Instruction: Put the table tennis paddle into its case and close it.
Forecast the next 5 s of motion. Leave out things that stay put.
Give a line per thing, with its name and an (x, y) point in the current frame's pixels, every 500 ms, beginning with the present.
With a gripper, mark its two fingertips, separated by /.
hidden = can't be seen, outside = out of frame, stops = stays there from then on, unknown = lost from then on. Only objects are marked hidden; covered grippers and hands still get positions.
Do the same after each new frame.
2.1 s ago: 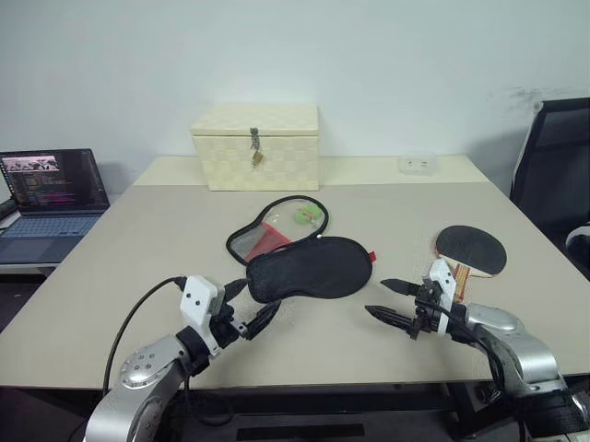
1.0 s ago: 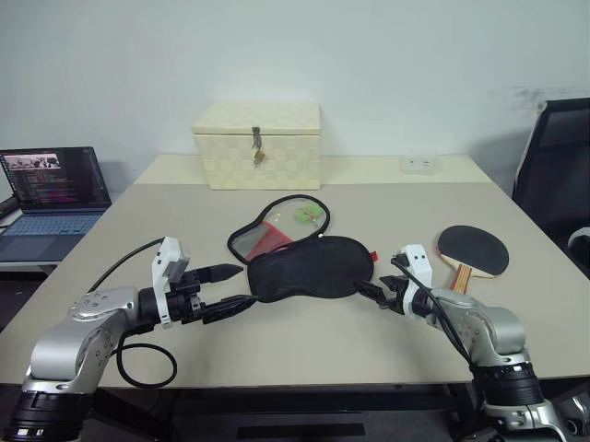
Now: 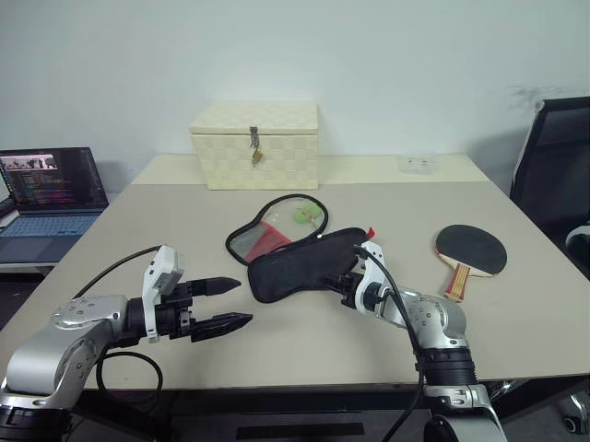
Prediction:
black and red paddle case: (296, 249) (306, 251) (324, 255) (317, 254) (315, 255) (314, 255) (314, 254) (316, 260) (319, 269) (325, 258) (326, 261)
left gripper: (242, 284)/(254, 317) (242, 290)/(254, 324) (242, 294)/(255, 330) (244, 297)/(257, 332) (252, 292)/(264, 328) (250, 292)/(262, 328) (249, 293)/(259, 329) (248, 294)/(260, 329) (249, 292)/(261, 327) (253, 291)/(264, 327) (254, 291)/(265, 327)
right gripper: (324, 279)/(322, 283) (345, 278)/(343, 281) (377, 262)/(375, 266) (374, 252)/(369, 259) (401, 252)/(383, 269) (365, 268)/(354, 281) (330, 284)/(324, 294) (331, 292)/(329, 296) (353, 300)/(351, 304) (380, 270)/(378, 274) (402, 262)/(394, 269)

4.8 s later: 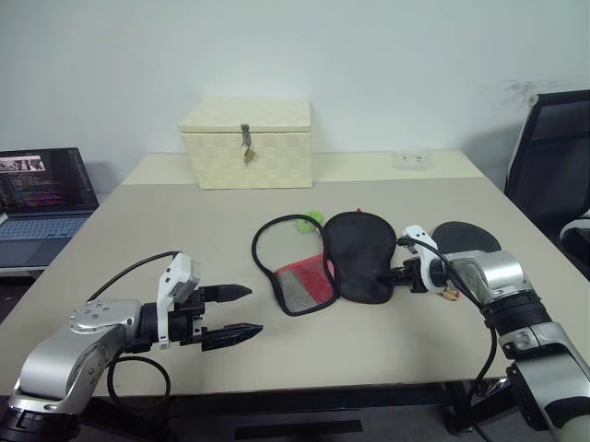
table tennis paddle: (464, 254) (466, 255) (465, 255) (432, 243) (400, 232) (369, 233) (362, 242) (363, 245) (363, 249) (363, 249) (368, 249)
left gripper: (253, 291)/(264, 327) (256, 290)/(267, 326) (275, 268)/(279, 305) (273, 268)/(278, 305) (271, 268)/(277, 305) (270, 267)/(277, 304) (266, 267)/(274, 302) (251, 266)/(263, 297) (235, 265)/(252, 292) (242, 269)/(247, 275) (279, 270)/(281, 274)
right gripper: (380, 275)/(378, 279) (436, 242)/(418, 254) (448, 247)/(437, 272) (424, 242)/(416, 267) (401, 237)/(394, 263) (376, 239)/(372, 264) (368, 244)/(363, 268) (367, 241)/(351, 261) (366, 239)/(339, 255) (366, 230)/(345, 249) (381, 235)/(359, 253)

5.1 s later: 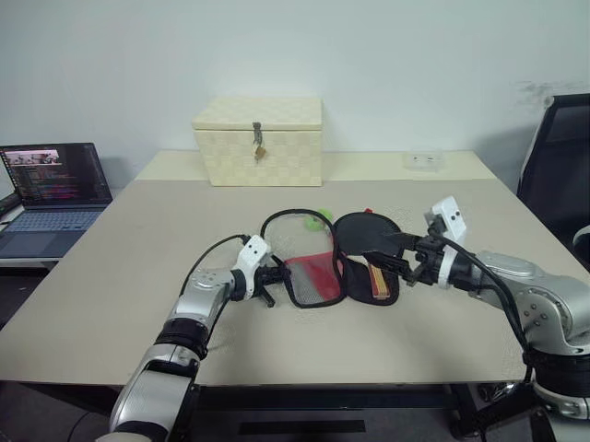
black and red paddle case: (332, 259) (365, 249) (365, 255) (364, 255) (354, 256) (329, 262) (311, 275) (316, 307) (317, 316) stops
table tennis paddle: (370, 249) (370, 249) (368, 249) (366, 248) (356, 249) (329, 255) (311, 267) (317, 294) (318, 301) stops
green zipper charm: (319, 220) hidden hidden (313, 220) (304, 222) (282, 228) (270, 232) (269, 249) (269, 253) stops
left gripper: (287, 270)/(289, 274) (352, 218)/(355, 221) (327, 225)/(330, 227) (292, 236)/(294, 239) (286, 239)/(288, 242) (282, 266)/(284, 269) (280, 303)/(283, 306) (280, 315)/(282, 319) (281, 319)/(283, 321) (273, 307)/(275, 310) (240, 248)/(257, 262)
right gripper: (384, 237)/(362, 254) (419, 251)/(396, 267) (420, 254)/(394, 264) (405, 255)/(379, 262) (387, 258)/(365, 265) (351, 267)/(339, 272) (323, 284)/(320, 287) (328, 314)/(325, 318) (329, 324)/(326, 328) (347, 281)/(328, 305) (325, 274)/(305, 296)

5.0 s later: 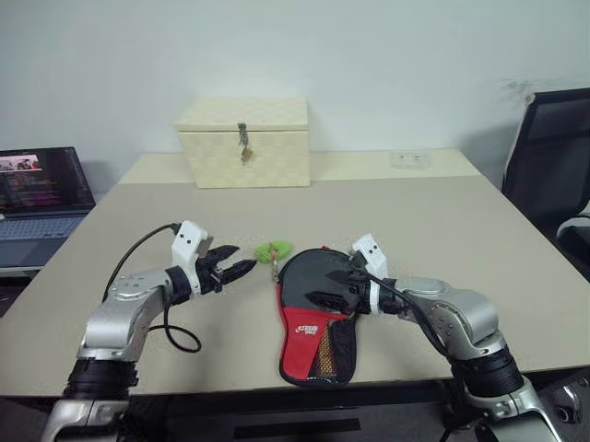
black and red paddle case: (318, 317) (324, 316) (325, 316) (326, 315) (328, 315) (328, 315) (330, 316) (331, 318) (331, 319) (322, 317) (325, 319)
table tennis paddle: (320, 302) (326, 302) (327, 301) (328, 301) (330, 301) (330, 301) (332, 303) (334, 304) (334, 305) (324, 303) (328, 304)
green zipper charm: (273, 251) (281, 250) (284, 249) (287, 249) (305, 240) (327, 228) (353, 238) (378, 247) (395, 260) (374, 263) (378, 262)
left gripper: (240, 248)/(257, 262) (249, 243)/(268, 254) (266, 248)/(276, 255) (282, 253)/(285, 256) (300, 242)/(303, 245) (323, 228)/(325, 231) (348, 238)/(351, 241) (374, 247)/(376, 251) (390, 257)/(392, 261) (358, 250)/(360, 264) (324, 231)/(332, 252)
right gripper: (325, 274)/(305, 296) (321, 278)/(299, 298) (316, 282)/(294, 301) (312, 286)/(289, 304) (322, 298)/(299, 315) (333, 316)/(311, 331) (333, 320)/(311, 336) (333, 324)/(311, 340) (333, 326)/(310, 343) (325, 323)/(302, 340) (356, 290)/(336, 319)

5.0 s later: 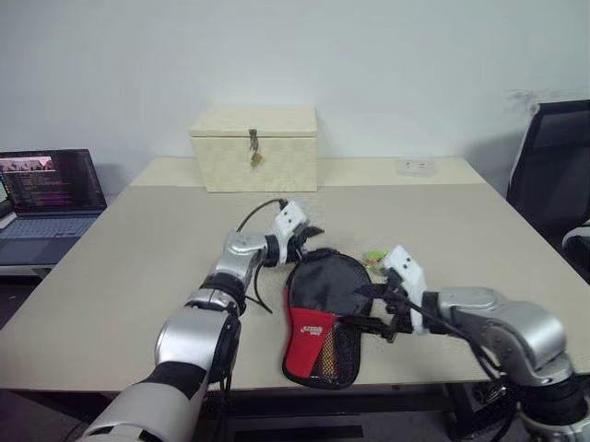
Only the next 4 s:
black and red paddle case: (325, 319) (325, 319) (325, 319) (328, 319) (332, 319) stops
table tennis paddle: (328, 304) (328, 304) (328, 304) (331, 304) (335, 305) stops
green zipper charm: (378, 262) (377, 262) (376, 262) (389, 267) (404, 317) (408, 383) (379, 429) (345, 421) (348, 402)
left gripper: (324, 231)/(332, 252) (329, 267)/(337, 287) (329, 276)/(337, 296) (331, 280)/(338, 301) (333, 281)/(340, 304) (338, 282)/(346, 306) (348, 283)/(355, 306) (345, 281)/(354, 304) (284, 288)/(296, 310)
right gripper: (356, 290)/(336, 319) (391, 254)/(376, 277) (381, 260)/(375, 273) (390, 268)/(387, 275) (406, 321)/(403, 330) (406, 384)/(402, 397) (388, 428)/(384, 436) (367, 376)/(363, 414) (388, 275)/(379, 294)

